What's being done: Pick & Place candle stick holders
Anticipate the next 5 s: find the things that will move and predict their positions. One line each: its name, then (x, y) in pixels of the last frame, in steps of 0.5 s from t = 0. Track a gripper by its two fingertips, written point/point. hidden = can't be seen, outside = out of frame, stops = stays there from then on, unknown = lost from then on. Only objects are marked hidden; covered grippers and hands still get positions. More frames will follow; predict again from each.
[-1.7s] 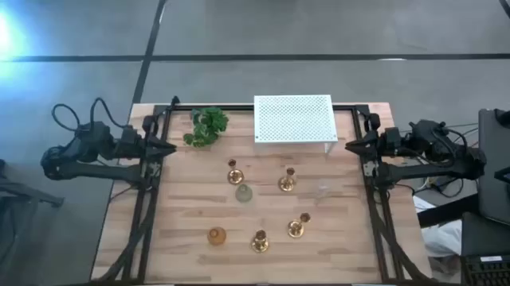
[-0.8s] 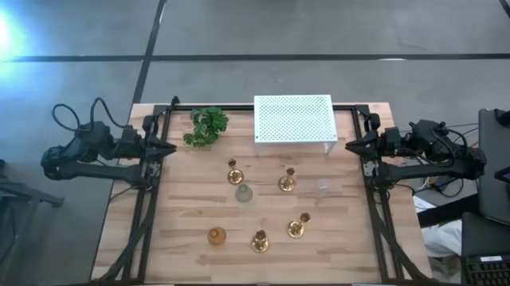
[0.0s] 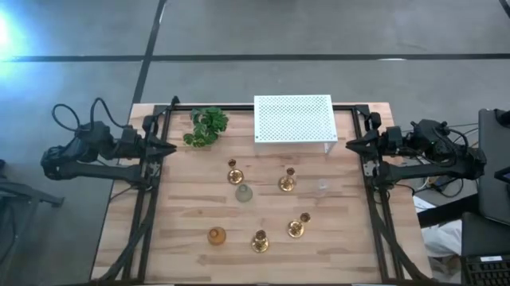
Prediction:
robot's left gripper: (188, 150)/(188, 153) (189, 142)/(189, 145) (166, 100)/(167, 103) (150, 85)/(151, 88) (170, 99)/(172, 101) (194, 114)/(195, 116) (195, 125)/(196, 127) (180, 134)/(180, 134) (192, 140)/(193, 141) (187, 132)/(189, 137) (186, 131)/(188, 135)
robot's right gripper: (345, 146)/(345, 144) (352, 132)/(352, 130) (327, 107)/(328, 105) (302, 105)/(302, 103) (325, 123)/(326, 122) (340, 140)/(341, 139) (336, 146)/(338, 145) (329, 159)/(331, 159) (344, 174)/(346, 173) (333, 182)/(341, 178) (325, 181)/(333, 177)

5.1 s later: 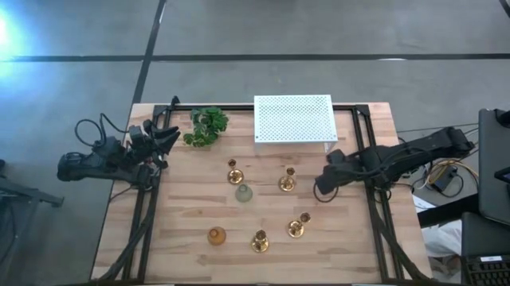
clear glass candlestick holder: (321, 190) hidden hidden hidden hidden (316, 129) (306, 118) (297, 106) (294, 102) stops
robot's right gripper: (324, 182)/(332, 178) (323, 185)/(328, 182) (321, 186)/(325, 183) (321, 186)/(322, 185) (324, 175)/(325, 174) (323, 128)/(324, 128) (306, 107)/(306, 107) (298, 96)/(298, 96) stops

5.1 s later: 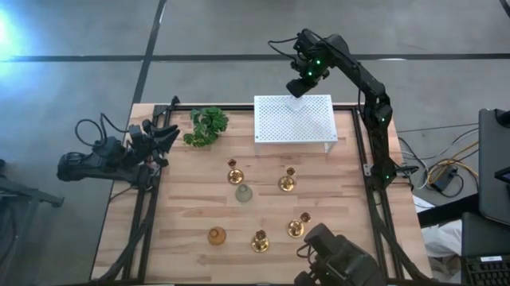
robot's left gripper: (185, 129)/(187, 133) (185, 129)/(187, 134) (185, 129)/(187, 134) (185, 129)/(187, 134) (185, 129)/(187, 134) (185, 129)/(187, 134) (184, 129)/(187, 133) (185, 130)/(187, 135) (193, 146)/(195, 152) (204, 181)/(204, 186) (196, 211)/(195, 214)
robot's right gripper: (299, 94)/(299, 93) (297, 94)/(300, 92) (294, 94)/(300, 90) (297, 88)/(304, 84) (317, 79)/(323, 73) (334, 104)/(338, 97) (317, 143)/(321, 134) (299, 161)/(301, 154) (328, 157)/(331, 154) (334, 160)/(337, 158) (334, 161)/(337, 158)

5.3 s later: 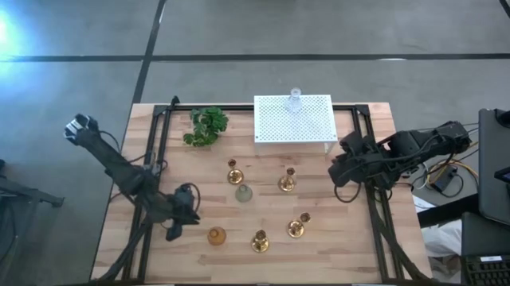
amber glass candlestick holder: (217, 236) (217, 236) (217, 236) (217, 235) (219, 234) (220, 233) (215, 214) (235, 183) (260, 153) (269, 150) (269, 149)
robot's left gripper: (199, 221)/(199, 224) (206, 224)/(205, 230) (210, 224)/(210, 231) (214, 228)/(213, 236) (215, 229)/(215, 234) (215, 225)/(215, 226) (208, 205)/(208, 206) (224, 160)/(224, 161) (252, 144)/(252, 145) (261, 142)/(261, 143) (262, 140)/(262, 141)
robot's right gripper: (332, 161)/(335, 159) (330, 162)/(332, 160) (330, 162)/(333, 159) (330, 162)/(332, 159) (330, 162)/(333, 159) (330, 162)/(332, 160) (329, 162)/(330, 160) (306, 158)/(307, 156) (290, 157)/(293, 149) (276, 155)/(282, 141) (259, 154)/(264, 140)

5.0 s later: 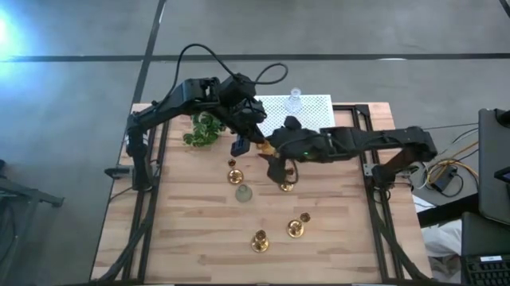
amber glass candlestick holder: (269, 149) hidden (293, 136) (306, 128) (314, 120) (311, 116) stops
robot's left gripper: (262, 140)/(262, 141) (262, 140)/(262, 142) (266, 133)/(266, 137) (259, 112)/(259, 124) (248, 96)/(250, 109) (234, 92)/(237, 104) (233, 91)/(237, 103) stops
robot's right gripper: (259, 154)/(264, 140) (258, 149)/(260, 142) (271, 142)/(274, 135) (303, 119)/(307, 114) (308, 111)/(312, 108) (301, 108)/(305, 104) (303, 106)/(308, 103) (302, 105)/(306, 102) stops

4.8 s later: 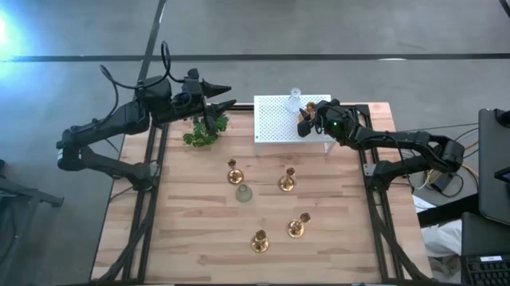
robot's left gripper: (231, 88)/(236, 100) (231, 88)/(236, 100) (231, 88)/(236, 100) (231, 90)/(236, 102) (229, 119)/(232, 130) (220, 169)/(220, 180) (225, 187)/(224, 198) (237, 189)/(234, 199) (238, 190)/(235, 199) (241, 191)/(238, 200) (243, 187)/(241, 196)
robot's right gripper: (299, 108)/(307, 104) (300, 106)/(309, 100) (298, 103)/(310, 94) (312, 92)/(325, 83) (335, 96)/(343, 88) (331, 101)/(338, 93) (327, 103)/(334, 95) (328, 103)/(335, 95) stops

